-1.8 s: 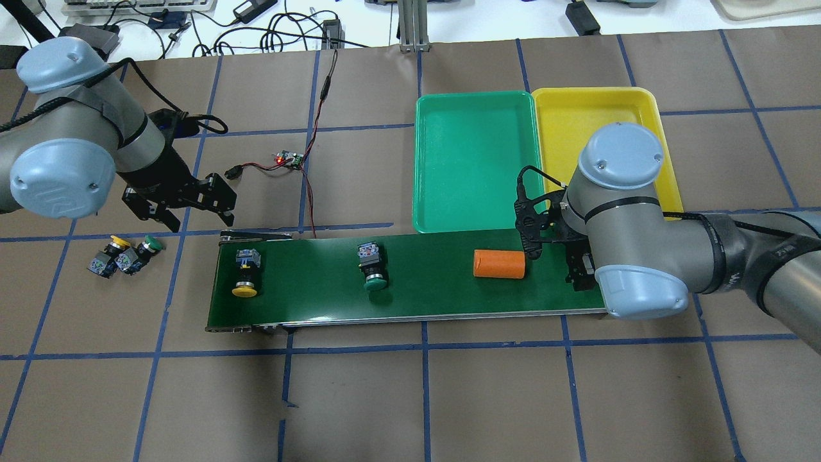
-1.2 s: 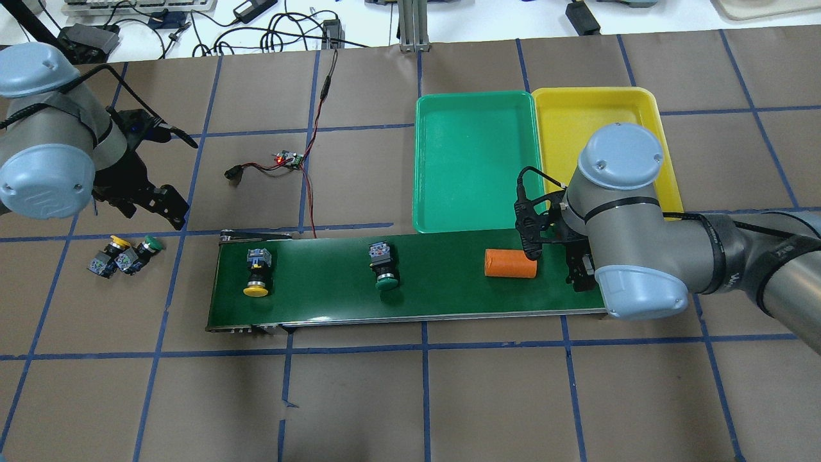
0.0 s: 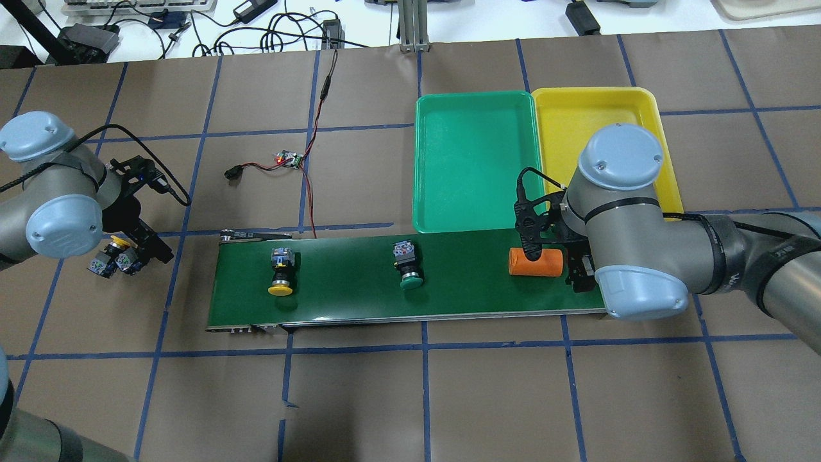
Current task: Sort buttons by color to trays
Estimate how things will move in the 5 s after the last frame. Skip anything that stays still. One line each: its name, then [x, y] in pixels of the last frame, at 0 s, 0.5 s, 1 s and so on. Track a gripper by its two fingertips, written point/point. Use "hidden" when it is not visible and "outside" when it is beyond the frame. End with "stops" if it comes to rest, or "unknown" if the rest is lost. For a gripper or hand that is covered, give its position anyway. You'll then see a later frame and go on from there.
orange cylinder: [535, 262] [544, 262] [555, 261] [565, 260] [575, 259] [585, 259] [595, 259] [605, 259] [615, 258] hidden hidden
green push button: [408, 264] [417, 263] [428, 263] [438, 262] [448, 262] [458, 262] [468, 262] [478, 261] [488, 261] [497, 260] [507, 259]
yellow push button: [282, 272] [292, 271] [302, 270] [312, 270] [322, 269] [332, 269] [342, 268] [352, 268] [361, 268] [370, 268] [380, 267]
green push button: [139, 254] [139, 254] [141, 251] [143, 247] [147, 241] [182, 243] [220, 249] [233, 256] [245, 264] [255, 266] [264, 266]
robot's left gripper: [142, 235]/[169, 258] [143, 236]/[168, 260] [150, 241]/[165, 255] [152, 236]/[165, 245] [154, 225]/[172, 229] [185, 214]/[206, 212] [221, 230]/[242, 228] [228, 250]/[249, 246] [215, 245]/[254, 239] [154, 185]/[206, 179] [74, 199]/[120, 201]
robot's right gripper: [570, 278]/[558, 231] [570, 278]/[558, 231] [570, 278]/[558, 231] [570, 278]/[558, 231] [570, 278]/[558, 231] [570, 278]/[558, 231] [569, 278]/[557, 231] [566, 276]/[558, 229] [557, 272]/[571, 226] [548, 262]/[587, 231] [543, 254]/[593, 239]

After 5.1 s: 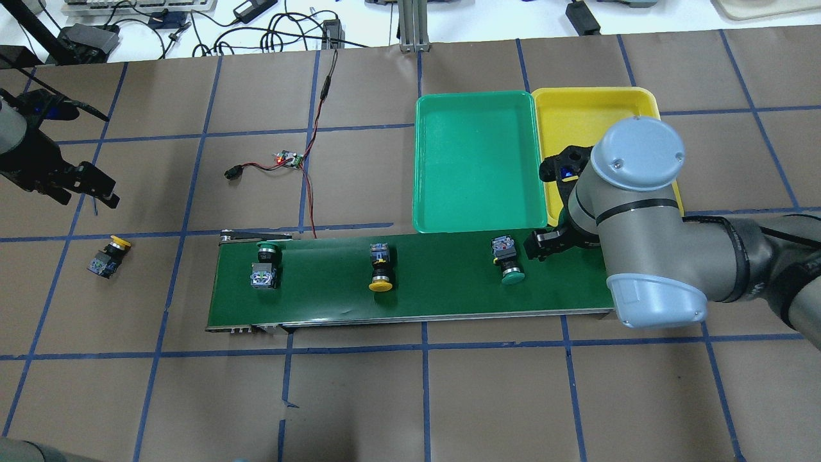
green push button: [508, 259] [517, 258] [526, 258] [536, 258] [540, 259] [542, 259] [545, 259] [544, 243] [540, 205] [523, 182] [494, 174]
yellow push button: [381, 267] [390, 267] [399, 266] [408, 266] [418, 264] [426, 264] [434, 264] [442, 264] [448, 263] [457, 263] [467, 262]
green push button: [266, 266] [274, 266] [283, 266] [292, 264] [302, 264] [310, 264] [318, 263] [325, 263] [332, 263] [340, 262] [351, 261]
yellow push button: [109, 257] [109, 257] [109, 257] [109, 257] [100, 246] [132, 236] [170, 226] [197, 228] [211, 246] [223, 257] [233, 260]
robot's left gripper: [72, 201]/[116, 204] [70, 225]/[108, 234] [87, 242]/[120, 252] [97, 250]/[126, 259] [98, 244]/[112, 248] [116, 221]/[134, 221] [159, 209]/[179, 207] [196, 230]/[216, 226] [209, 254]/[229, 249] [215, 263]/[235, 259] [204, 259]/[242, 249]
robot's right gripper: [542, 253]/[593, 240] [540, 247]/[593, 243] [536, 252]/[588, 247] [530, 260]/[580, 255] [529, 263]/[579, 259] [528, 264]/[578, 259] [528, 262]/[562, 258] [535, 255]/[552, 253] [527, 195]/[544, 193] [515, 161]/[534, 160] [505, 166]/[551, 161]

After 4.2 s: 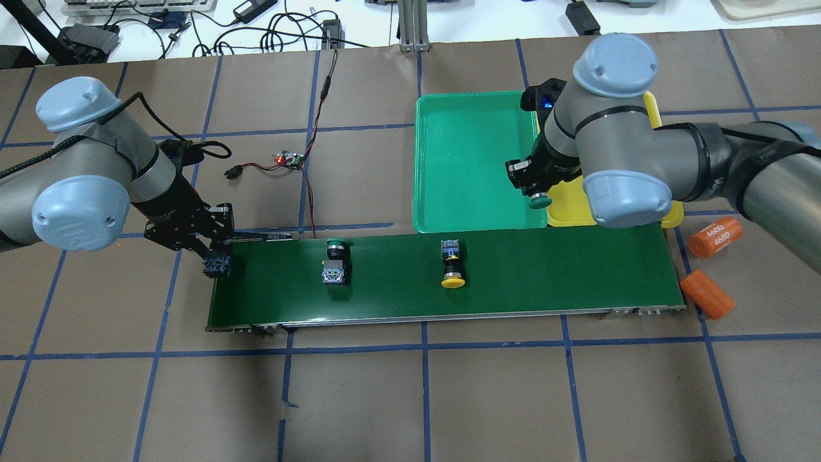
green push button: [538, 186] [509, 178] [480, 170] stops
yellow push button: [452, 263] [462, 262] [473, 262] [482, 262] [489, 262] [502, 261] [512, 261] [521, 261] [535, 250] [558, 219] [584, 187]
green push button: [335, 263] [345, 262] [356, 261] [365, 261] [372, 261] [384, 259] [394, 259] [403, 258] [412, 258] [422, 257] [431, 257]
yellow push button: [218, 255] [228, 258] [238, 261] [247, 262] [254, 262] [266, 262] [276, 261] [285, 261] [294, 260] [303, 260] [312, 259]
robot's left gripper: [213, 261]/[233, 256] [212, 264]/[238, 258] [188, 240]/[237, 227] [170, 178]/[224, 167] [203, 142]/[264, 139] [207, 160]/[268, 158] [197, 172]/[258, 169] [191, 188]/[252, 184] stops
robot's right gripper: [519, 170]/[535, 168] [509, 162]/[542, 159] [514, 179]/[562, 172] [544, 220]/[595, 209] [547, 247]/[598, 238] [541, 251]/[593, 244] [517, 258]/[569, 254] [507, 265]/[556, 261] [513, 270]/[551, 267] [531, 256]/[549, 255] [575, 194]/[591, 192]

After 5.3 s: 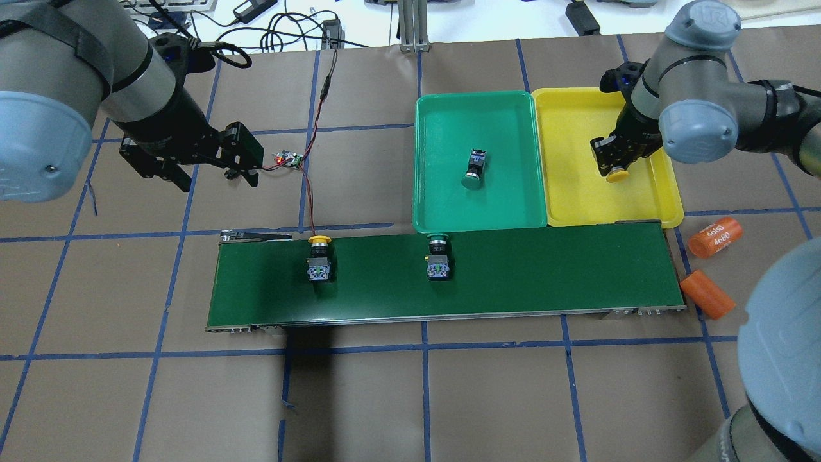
yellow push button: [616, 159] [617, 174] [617, 176] hidden hidden hidden [617, 176] [617, 176] [617, 176] hidden [617, 176]
green push button: [439, 257] [448, 257] [457, 256] [468, 255] [476, 254] [486, 254] [496, 254] [506, 254] [511, 243] [507, 211] [505, 157]
yellow push button: [319, 259] [329, 258] [338, 258] [349, 258] [358, 257] [367, 256] [377, 255] [386, 255] [394, 255] [404, 254] [412, 254]
robot's right gripper: [604, 170]/[619, 167] [608, 176]/[638, 171] [596, 184]/[641, 177] [560, 222]/[609, 216] [548, 252]/[597, 246] [522, 256]/[572, 251] [495, 260]/[546, 257] [490, 268]/[540, 265] [498, 270]/[529, 268] [498, 247]/[520, 245] [493, 168]/[514, 165]

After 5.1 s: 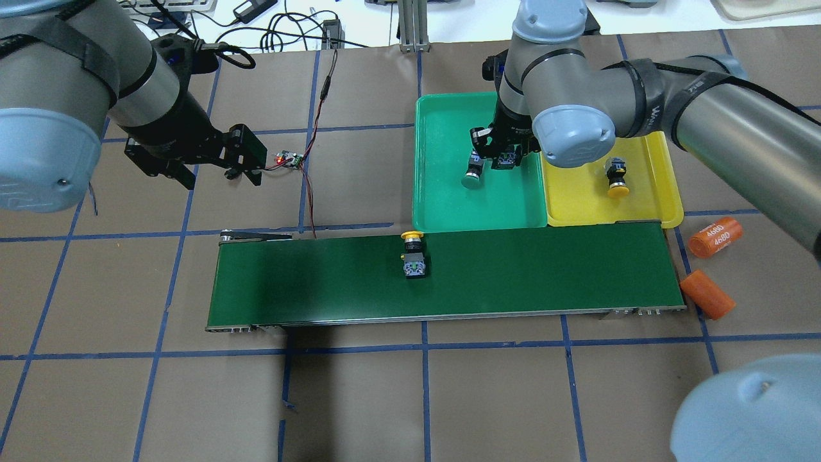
green push button: [505, 149] [502, 171] [495, 177] stops
yellow push button: [413, 254] [422, 254] [432, 253] [441, 253] [449, 253] [458, 252] [466, 252] [475, 252] [481, 249] [504, 226] [545, 183]
robot's left gripper: [197, 184]/[257, 181] [192, 185]/[254, 181] [193, 186]/[255, 182] [193, 188]/[254, 184] [193, 190]/[255, 185] [196, 200]/[257, 195] [195, 201]/[256, 197] stops
robot's right gripper: [494, 163]/[515, 161] [495, 163]/[524, 160] [499, 178]/[547, 172] [525, 238]/[576, 231] [528, 255]/[578, 249] [507, 253]/[558, 251] [471, 263]/[523, 264] [465, 273]/[513, 274] [474, 277]/[502, 277] [482, 254]/[501, 254] [544, 194]/[562, 192]

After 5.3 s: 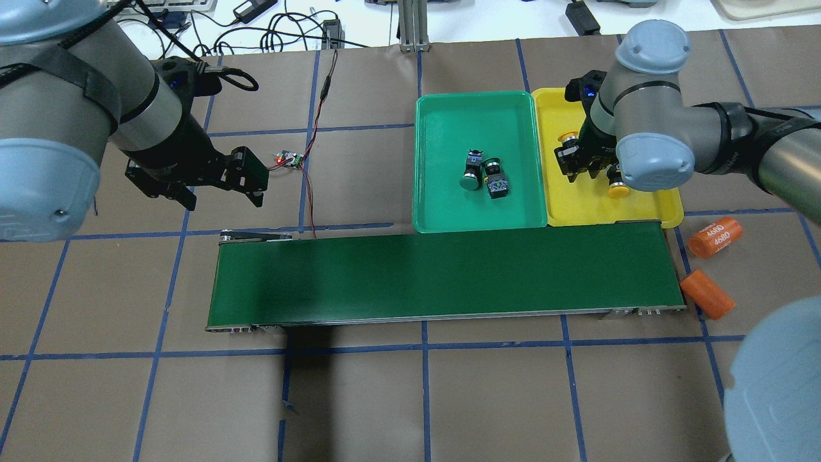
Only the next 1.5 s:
robot's right gripper: [573, 176]/[590, 173] [563, 172]/[608, 164] [534, 154]/[589, 146] [533, 140]/[598, 131]

